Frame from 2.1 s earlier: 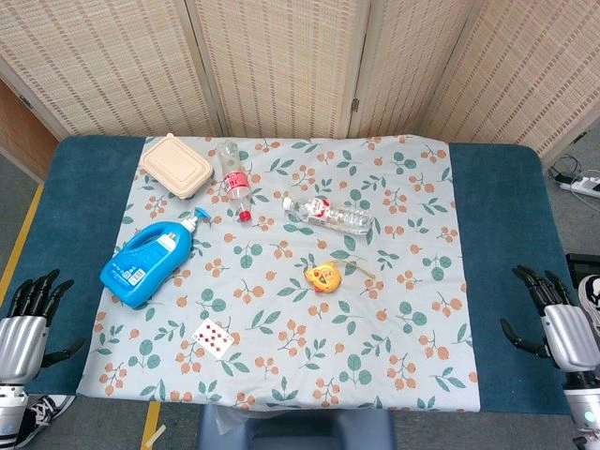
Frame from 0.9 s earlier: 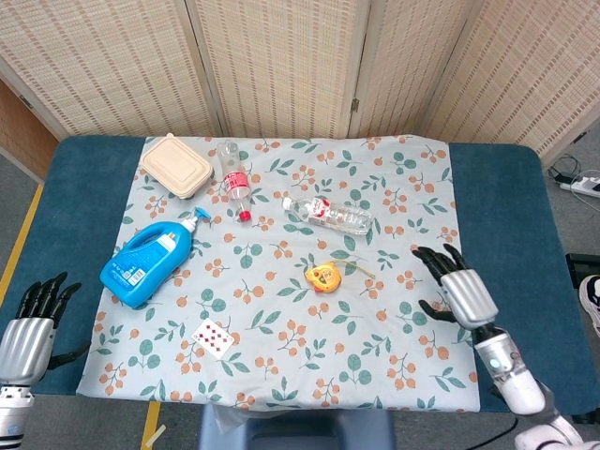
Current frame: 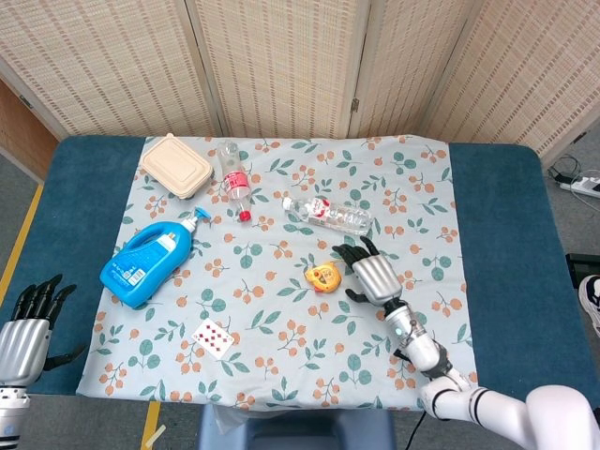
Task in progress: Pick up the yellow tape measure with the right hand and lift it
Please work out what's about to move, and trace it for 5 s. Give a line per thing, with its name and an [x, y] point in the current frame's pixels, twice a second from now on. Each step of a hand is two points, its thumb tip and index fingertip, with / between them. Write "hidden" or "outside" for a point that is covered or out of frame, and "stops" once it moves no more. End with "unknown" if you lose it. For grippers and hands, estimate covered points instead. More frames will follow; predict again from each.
yellow tape measure: [323, 278] [322, 276] [315, 271] [315, 268] [328, 280] [367, 303] [367, 303] [365, 298] [364, 280] [366, 258] [369, 248]
right robot hand: [346, 290]/[333, 247] [332, 289]/[318, 249] [322, 284]/[308, 247] [319, 283]/[308, 253] [333, 296]/[322, 265] [373, 319]/[359, 285] [374, 318]/[359, 278] [369, 315]/[354, 273] [368, 290]/[357, 247] [371, 265]/[364, 220] [374, 267]/[366, 224]

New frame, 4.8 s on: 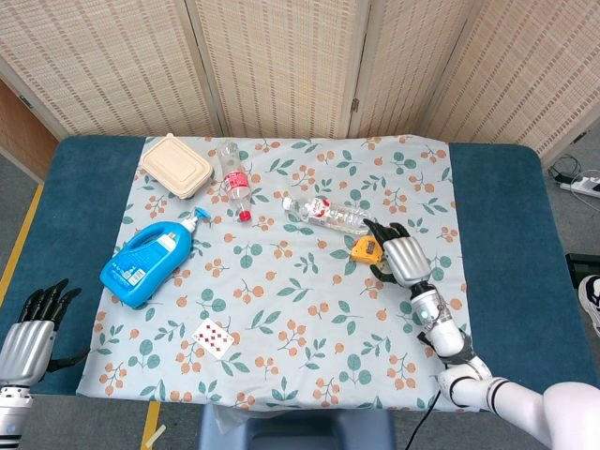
yellow tape measure: [367, 249] [372, 245] [369, 249] [366, 255] [366, 270] [371, 281] [369, 280] [351, 275] [304, 269] [278, 270] [267, 280]
left robot hand: [89, 349]/[82, 289] [88, 351]/[79, 291] [88, 351]/[79, 290] [86, 352]/[77, 290] [87, 352]/[77, 291] [89, 351]/[80, 291] [90, 349]/[80, 289] [117, 329]/[110, 268] [184, 309]/[184, 241] [239, 306]/[252, 240] [267, 303]/[292, 239]
right robot hand: [371, 265]/[364, 220] [381, 269]/[370, 231] [380, 267]/[369, 232] [375, 269]/[363, 236] [372, 283]/[359, 252] [376, 293]/[361, 262] [374, 293]/[360, 264] [353, 290]/[344, 259] [305, 284]/[300, 250] [279, 286]/[275, 251] [267, 295]/[267, 260]

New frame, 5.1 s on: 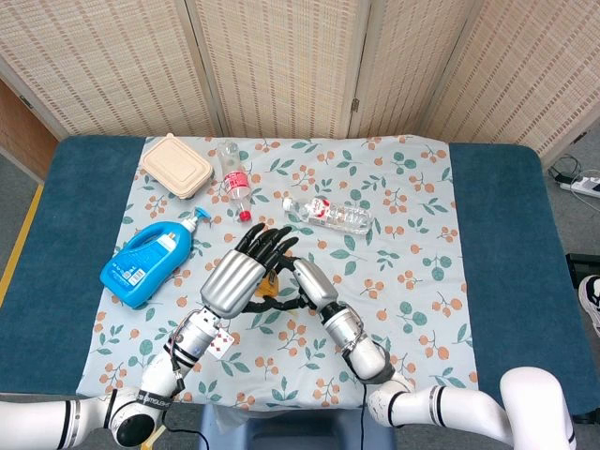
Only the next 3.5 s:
yellow tape measure: [265, 282] [268, 282] [269, 283] [268, 284] [268, 283] [270, 281] [280, 277] [292, 276]
left robot hand: [272, 302]/[298, 239] [263, 293]/[284, 234] [262, 293]/[282, 233] [260, 292]/[277, 236] [255, 280]/[269, 244] [252, 276]/[259, 263] [239, 265]/[242, 262] [223, 256]/[227, 251]
right robot hand: [264, 297]/[266, 262] [269, 298]/[262, 263] [270, 299]/[263, 265] [268, 300]/[262, 266] [269, 299]/[263, 265] [271, 296]/[265, 263] [281, 292]/[275, 259] [292, 291]/[287, 257]

